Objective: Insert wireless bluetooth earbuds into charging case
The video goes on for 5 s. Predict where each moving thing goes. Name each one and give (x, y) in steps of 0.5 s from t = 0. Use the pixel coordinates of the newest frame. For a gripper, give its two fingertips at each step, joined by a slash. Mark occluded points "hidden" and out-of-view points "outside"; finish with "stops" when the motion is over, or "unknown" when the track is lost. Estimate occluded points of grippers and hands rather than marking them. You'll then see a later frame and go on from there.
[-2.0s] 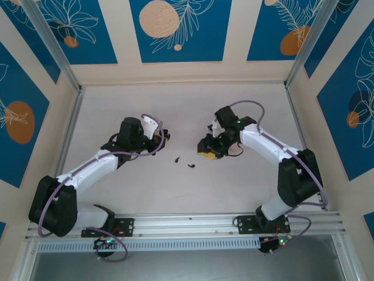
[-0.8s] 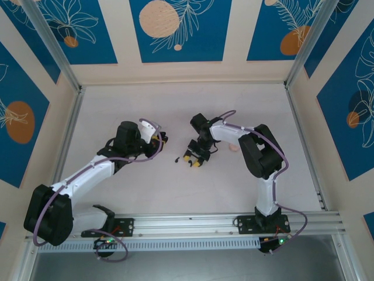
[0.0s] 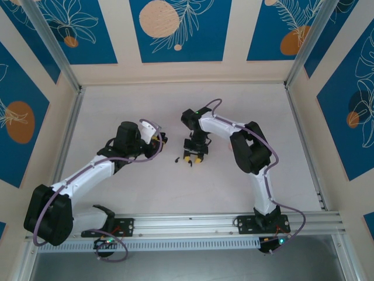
black charging case: (162, 138) (162, 139) (163, 139) (165, 142) (174, 151) (176, 154) (176, 154) (176, 153) (176, 152) (176, 152) (180, 156)
black earbud: (191, 163) (191, 163) (192, 162) (194, 161) (203, 160) (212, 167) (214, 174) (213, 173) (213, 173) (213, 172) (215, 167)
robot's left gripper: (160, 140)/(163, 142) (160, 141)/(163, 143) (160, 141)/(163, 143) (162, 144)/(165, 146) (175, 156)/(177, 158) stops
robot's right gripper: (191, 159)/(198, 160) (191, 161)/(197, 161) (193, 162)/(197, 162) (195, 160)/(198, 160) (204, 153)/(207, 153) (214, 167)/(217, 167) (215, 172)/(221, 171) (217, 163)/(224, 165) (215, 170)/(220, 172) (215, 172)/(219, 174) (217, 170)/(220, 171)

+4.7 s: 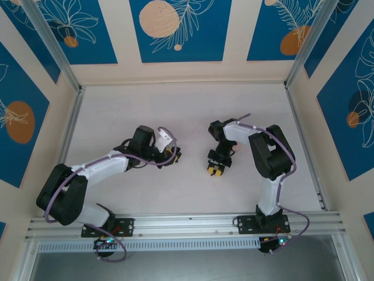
black charging case: (176, 152) (182, 158) (185, 162) (183, 162) (181, 161) (180, 159) stops
black earbud: (214, 172) (216, 164) (221, 163) (220, 161) (219, 158) (219, 158) (220, 158) (224, 161) (226, 162) stops
robot's left gripper: (174, 154)/(177, 157) (180, 158)/(182, 161) (184, 164)/(185, 166) (181, 163)/(183, 166) (179, 162)/(180, 165) (178, 159)/(180, 162) stops
robot's right gripper: (216, 172)/(219, 174) (218, 164)/(221, 165) (220, 161)/(223, 161) (224, 160)/(229, 160) (225, 152)/(231, 154) (215, 149)/(221, 151) (211, 153)/(217, 154) (217, 161)/(222, 162) (220, 154)/(228, 155) (225, 158)/(233, 155) (226, 159)/(231, 156)

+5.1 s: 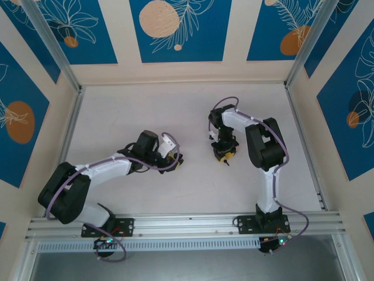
black charging case: (178, 159) (178, 159) (178, 159) (186, 155) (192, 152) (194, 148) (194, 146) (193, 145) (192, 143) stops
black earbud: (226, 162) (227, 162) (228, 162) (220, 152) (210, 147) (203, 147) (200, 146) (198, 145) (196, 144) stops
robot's left gripper: (176, 160)/(178, 162) (176, 160)/(178, 163) (176, 160)/(178, 162) (186, 158)/(187, 160) (192, 154)/(193, 157) (194, 150)/(196, 153) (194, 148)/(196, 151) (194, 147)/(195, 150) (193, 145)/(194, 148) stops
robot's right gripper: (226, 159)/(232, 156) (229, 161)/(233, 159) (230, 160)/(233, 159) (225, 146)/(228, 145) (209, 141)/(212, 141) (205, 141)/(208, 141) (202, 140)/(205, 140) (200, 139)/(203, 139) (199, 139)/(202, 139) (200, 133)/(204, 133) (199, 135)/(202, 135)

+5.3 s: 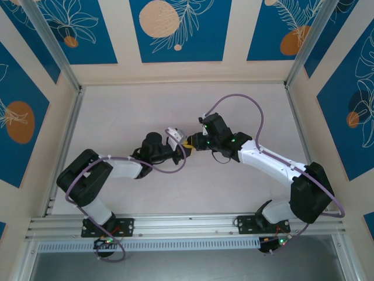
black charging case: (192, 142) (191, 141) (179, 136) (157, 135) (147, 138) stops
black earbud: (193, 142) (192, 141) (180, 137) (158, 136) (148, 139) stops
robot's left gripper: (192, 143)/(194, 146) (192, 143)/(194, 146) (180, 139)/(183, 141) (155, 136)/(158, 137) (146, 140)/(149, 141) stops
robot's right gripper: (198, 136)/(201, 136) (194, 136)/(203, 136) (200, 127)/(208, 129) (184, 140)/(191, 141) (174, 145)/(180, 146) (173, 155)/(179, 154) (178, 160)/(183, 159) (180, 161)/(185, 160) (176, 152)/(181, 152) (178, 158)/(183, 158) (179, 159)/(182, 159)

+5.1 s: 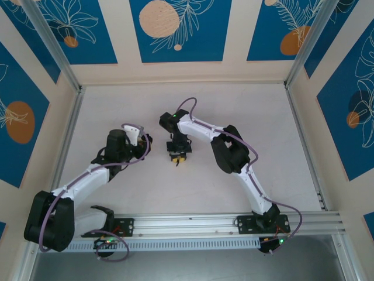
black charging case: (147, 139) (155, 143) (172, 150) (179, 151) (178, 149) (178, 149) (177, 148) stops
black earbud: (148, 140) (157, 145) (173, 151) (180, 152) (179, 150) hidden hidden hidden hidden hidden hidden
black earbud: (178, 162) (186, 159) (188, 151) (184, 148) (180, 149) hidden hidden hidden hidden hidden hidden
robot's left gripper: (146, 141)/(149, 142) (155, 145)/(158, 146) (176, 153)/(178, 155) (180, 153)/(181, 155) (180, 150)/(182, 152) (180, 148)/(182, 151) stops
robot's right gripper: (179, 159)/(182, 159) (188, 153)/(190, 153) (193, 140)/(196, 139) (185, 137)/(188, 136) (183, 139)/(186, 138) (181, 139)/(183, 138) (180, 139)/(183, 138) (180, 142)/(183, 140) (180, 143)/(184, 142) (180, 144)/(186, 142) (180, 143)/(188, 141)

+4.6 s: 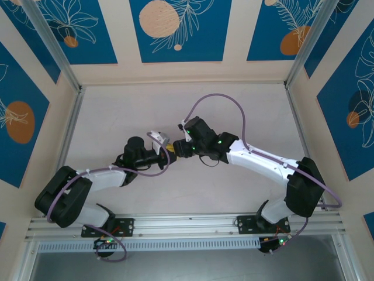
robot's right gripper: (180, 144)/(186, 142) (180, 142)/(188, 141) (185, 136)/(193, 136) (191, 139)/(195, 140) (187, 139)/(190, 140) (185, 139)/(188, 140) (183, 141)/(185, 141) (181, 141)/(183, 141) stops

